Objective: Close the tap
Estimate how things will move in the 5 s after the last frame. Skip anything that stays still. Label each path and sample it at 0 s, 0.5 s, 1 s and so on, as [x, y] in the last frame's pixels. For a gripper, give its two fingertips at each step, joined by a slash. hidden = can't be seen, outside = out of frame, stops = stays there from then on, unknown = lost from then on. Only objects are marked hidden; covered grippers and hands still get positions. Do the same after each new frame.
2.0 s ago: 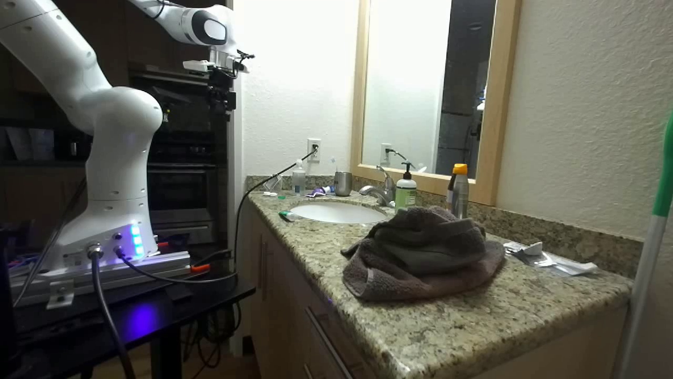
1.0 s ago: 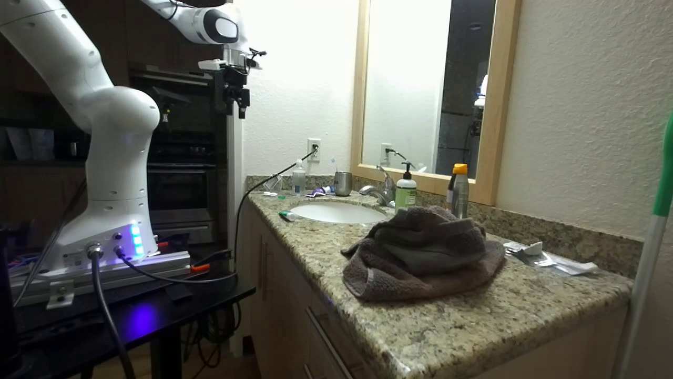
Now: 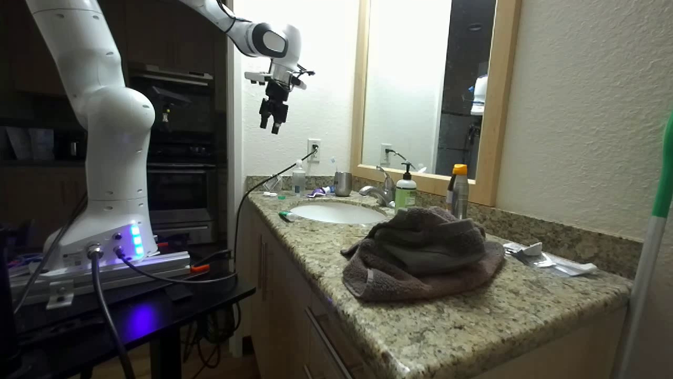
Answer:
gripper: [275, 134]/[264, 128] [300, 138]/[292, 137] [320, 142]/[306, 142] [340, 142]/[328, 143] [357, 157]/[349, 158] [370, 161]/[363, 162] [368, 166]/[357, 164] [380, 162]/[371, 160] [385, 166]/[379, 165] [385, 168]/[379, 166] [386, 177]/[381, 177]

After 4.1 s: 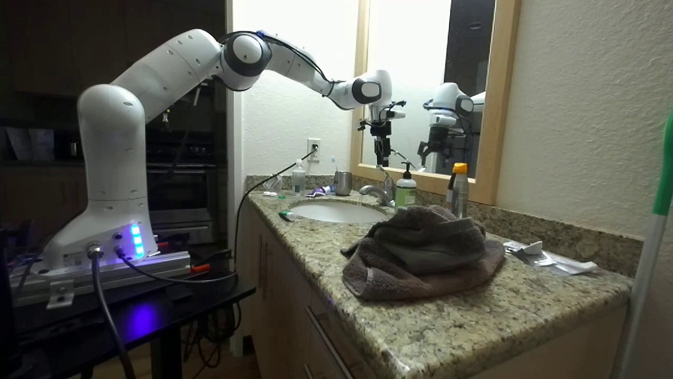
gripper: [385, 167]/[380, 166] [386, 168]/[380, 166] [385, 180]/[381, 180] [396, 163]/[391, 162] [385, 162]/[381, 161] [383, 169]/[380, 167] [379, 171]/[376, 170] [362, 178]/[360, 179] [365, 170]/[361, 169] [382, 164]/[376, 162] [383, 168]/[378, 167]

